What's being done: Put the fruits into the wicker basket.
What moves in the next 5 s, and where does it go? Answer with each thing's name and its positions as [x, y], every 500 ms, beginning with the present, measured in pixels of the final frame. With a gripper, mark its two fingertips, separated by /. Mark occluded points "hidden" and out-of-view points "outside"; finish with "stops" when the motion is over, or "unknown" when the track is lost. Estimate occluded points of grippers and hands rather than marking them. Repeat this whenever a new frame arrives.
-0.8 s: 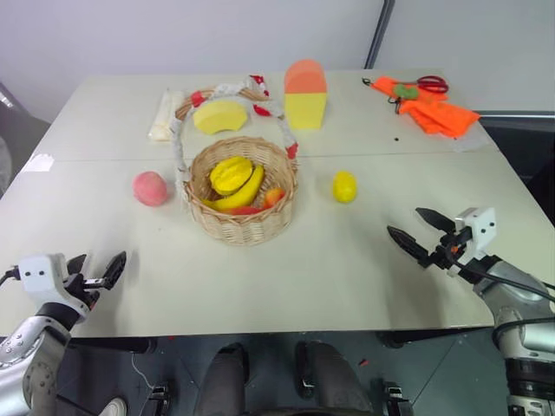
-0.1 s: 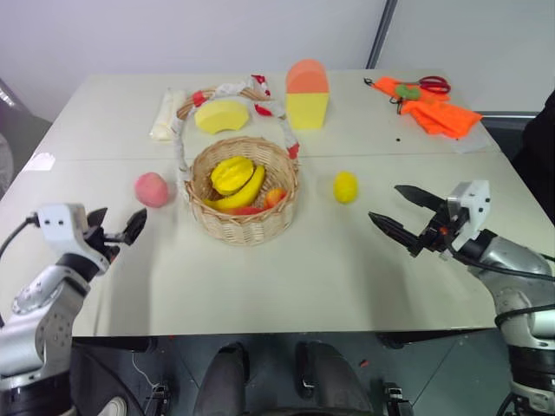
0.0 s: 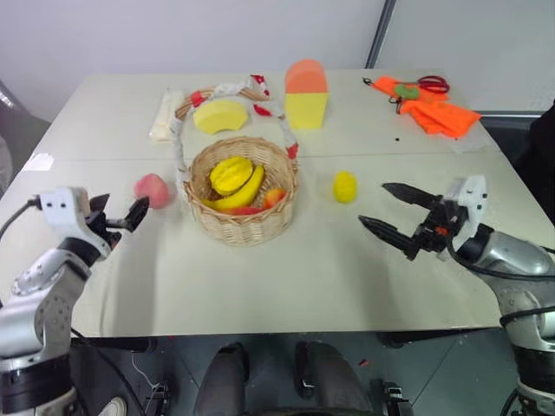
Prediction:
pink peach: [150, 189] [150, 189] [140, 186] [183, 177] [242, 177] [253, 175] [264, 173] [265, 172] [262, 171] [259, 171] [310, 163]
yellow lemon: [344, 186] [344, 186] [344, 186] [344, 186] [345, 185] [346, 179] [347, 174] [310, 181] [261, 184] [213, 187] [252, 169]
wicker basket: [240, 182] [240, 182] [240, 182] [240, 182] [240, 182] [240, 182] [240, 182] [238, 181] [234, 179] [231, 176] [281, 162]
yellow starfruit: [231, 175] [231, 175] [231, 175] [231, 175] [231, 175] [231, 175] [231, 175] [229, 174] [225, 173] [222, 172] [275, 157]
yellow banana: [240, 196] [240, 196] [240, 196] [240, 196] [240, 196] [240, 196] [240, 196] [238, 195] [235, 193] [231, 192] [279, 178]
small orange fruit: [273, 198] [273, 198] [273, 198] [273, 198] [273, 198] [273, 198] [273, 198] [271, 197] [267, 196] [263, 194] [309, 184]
left gripper: [109, 194]/[148, 197] [126, 187]/[161, 193] [124, 181]/[160, 189] [166, 170]/[204, 186] [224, 161]/[252, 186] [207, 174]/[235, 200] [191, 187]/[218, 215] [183, 188]/[211, 215] [188, 186]/[216, 212] [192, 184]/[221, 210] [198, 185]/[226, 211]
right gripper: [358, 216]/[382, 185] [320, 237]/[337, 194] [297, 248]/[311, 199] [307, 227]/[325, 184] [322, 195]/[348, 167] [327, 189]/[352, 165] [332, 183]/[356, 163] [316, 183]/[332, 163] [299, 166]/[311, 153] [282, 150]/[290, 143] [330, 145]/[337, 142]

